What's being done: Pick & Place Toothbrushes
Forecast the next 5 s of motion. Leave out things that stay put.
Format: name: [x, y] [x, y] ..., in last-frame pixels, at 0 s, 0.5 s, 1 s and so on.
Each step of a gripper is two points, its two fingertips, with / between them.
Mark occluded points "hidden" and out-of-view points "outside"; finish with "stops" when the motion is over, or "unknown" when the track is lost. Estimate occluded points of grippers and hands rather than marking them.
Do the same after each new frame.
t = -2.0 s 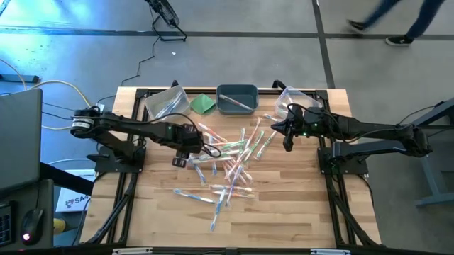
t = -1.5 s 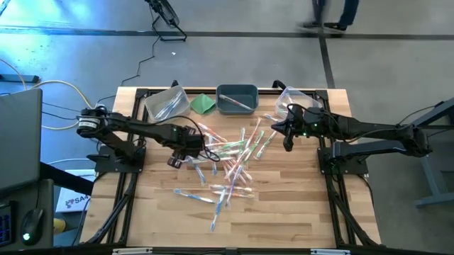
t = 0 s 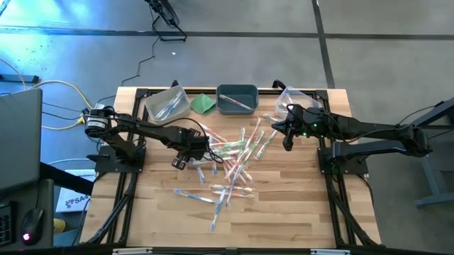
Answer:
blue wrapped toothbrush: [212, 155] [208, 158] [206, 157] [207, 153] [209, 148] [208, 146] [199, 136] [176, 109] [171, 96] [170, 100] [171, 101]
blue wrapped toothbrush: [196, 167] [194, 162] [192, 159] stops
robot's left gripper: [192, 149]/[189, 155] [191, 153]/[190, 155] [187, 156]/[187, 156] [193, 149]/[193, 149] [192, 142]/[192, 143] [189, 137]/[189, 137] [181, 128]/[181, 128] [173, 112]/[173, 112] [161, 102]/[161, 102] [161, 107]/[161, 107] [160, 109]/[160, 109]

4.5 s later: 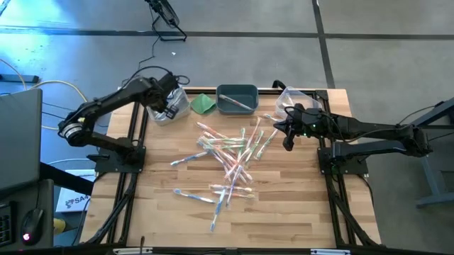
robot's left gripper: [161, 107]/[161, 107] [160, 109]/[160, 109] [160, 109]/[160, 110] [158, 109]/[163, 111] [161, 109]/[165, 111] [169, 102]/[172, 105] [185, 117]/[188, 121] [184, 142]/[186, 146] [188, 147]/[190, 151] [205, 126]/[208, 129] [200, 119]/[204, 122]
robot's right gripper: [273, 126]/[273, 125] [273, 126]/[273, 125] [273, 126]/[273, 125] [273, 126]/[273, 126] [273, 126]/[274, 125] [274, 125]/[274, 124] [273, 123]/[273, 122] [272, 121]/[272, 121] [272, 121]/[272, 120] [270, 126]/[270, 126] [262, 136]/[262, 136]

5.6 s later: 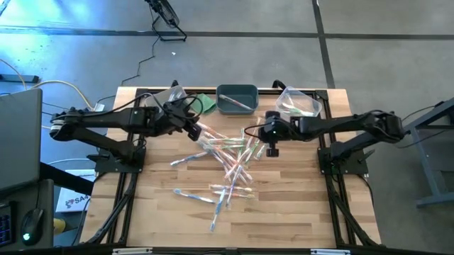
green wrapped toothbrush: [266, 145] [266, 145] [266, 145] [266, 145] [268, 147] [270, 150] [270, 151] [270, 151] [271, 148] [275, 142] [279, 136]
robot's right gripper: [259, 136]/[259, 136] [266, 145]/[265, 139] [266, 148]/[265, 142] [265, 151]/[264, 145] [267, 151]/[265, 146] [266, 152]/[266, 151] [265, 152]/[265, 151] [265, 152]/[265, 151] [265, 152]/[265, 151] [266, 149]/[266, 149] [269, 140]/[269, 139]

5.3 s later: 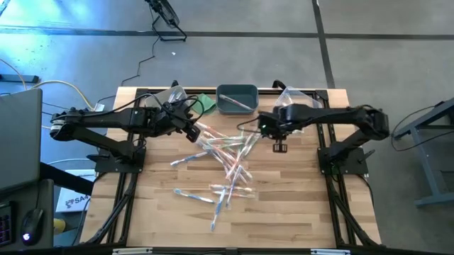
green wrapped toothbrush: [281, 132] [286, 116] [291, 101] [293, 98] [294, 101] [295, 102] stops
robot's right gripper: [277, 133]/[277, 132] [290, 110]/[290, 109] [290, 95]/[290, 94] [290, 94]/[290, 93] [296, 100]/[297, 100] [297, 101]/[298, 101] [296, 101]/[299, 99] [292, 105]/[297, 101] [282, 111]/[285, 109] [259, 115]/[261, 112] [250, 119]/[251, 116]

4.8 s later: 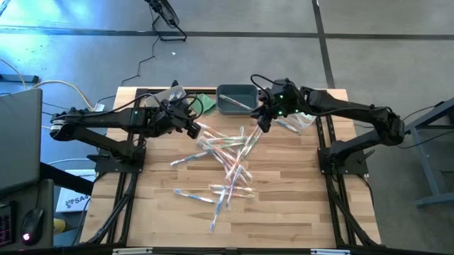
robot's left gripper: [192, 111]/[196, 114] [192, 111]/[196, 114] [194, 116]/[198, 119] [187, 133]/[190, 137] [182, 142]/[186, 146] [185, 143]/[189, 147] [194, 142]/[197, 146] [198, 130]/[201, 135] [203, 132]/[203, 137] [206, 134]/[204, 141] [206, 135]/[203, 144]
robot's right gripper: [251, 116]/[252, 112] [249, 123]/[250, 119] [249, 127]/[250, 123] [248, 130]/[249, 126] [248, 130]/[249, 126] [248, 130]/[249, 126] [249, 130]/[249, 126] [261, 125]/[262, 120] [271, 127]/[272, 123] stops

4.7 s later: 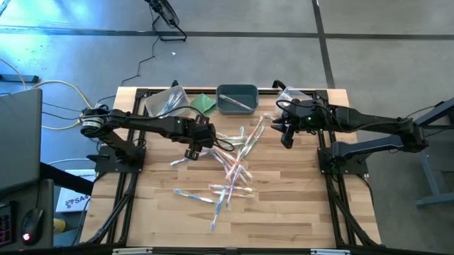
pink wrapped toothbrush: [214, 134] [217, 136] [219, 138] [221, 139] [222, 139] [228, 133] [237, 112] [242, 84] [243, 75] [244, 77] [242, 88]
robot's left gripper: [206, 133]/[203, 142] [205, 134]/[203, 143] [205, 137]/[204, 143] [205, 139]/[204, 141] [202, 139]/[202, 141] [211, 132]/[210, 135] [219, 113]/[219, 116] [226, 94]/[227, 96] [228, 83]/[230, 85] [232, 89]/[234, 90] [231, 97]/[232, 99]

